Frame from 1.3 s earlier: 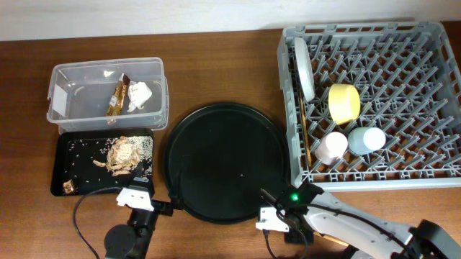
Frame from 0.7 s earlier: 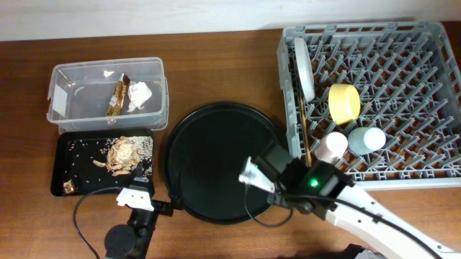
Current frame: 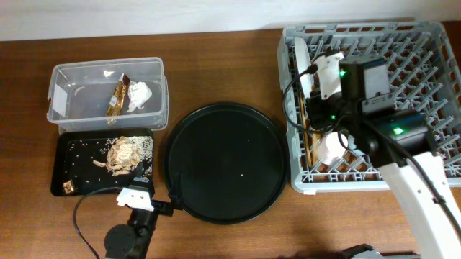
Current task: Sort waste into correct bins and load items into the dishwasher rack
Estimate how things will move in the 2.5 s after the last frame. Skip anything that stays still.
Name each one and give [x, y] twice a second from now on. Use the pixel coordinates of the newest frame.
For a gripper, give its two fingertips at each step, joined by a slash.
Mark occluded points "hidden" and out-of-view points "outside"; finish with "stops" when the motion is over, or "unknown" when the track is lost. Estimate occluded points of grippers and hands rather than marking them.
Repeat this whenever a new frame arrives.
wooden chopstick: [313, 124] [311, 126] [305, 130] stops
robot's right gripper: [313, 95]/[313, 95] [307, 92]/[307, 92] [292, 87]/[311, 80] [314, 106]/[358, 84] [305, 170]/[340, 154] [304, 166]/[340, 150]

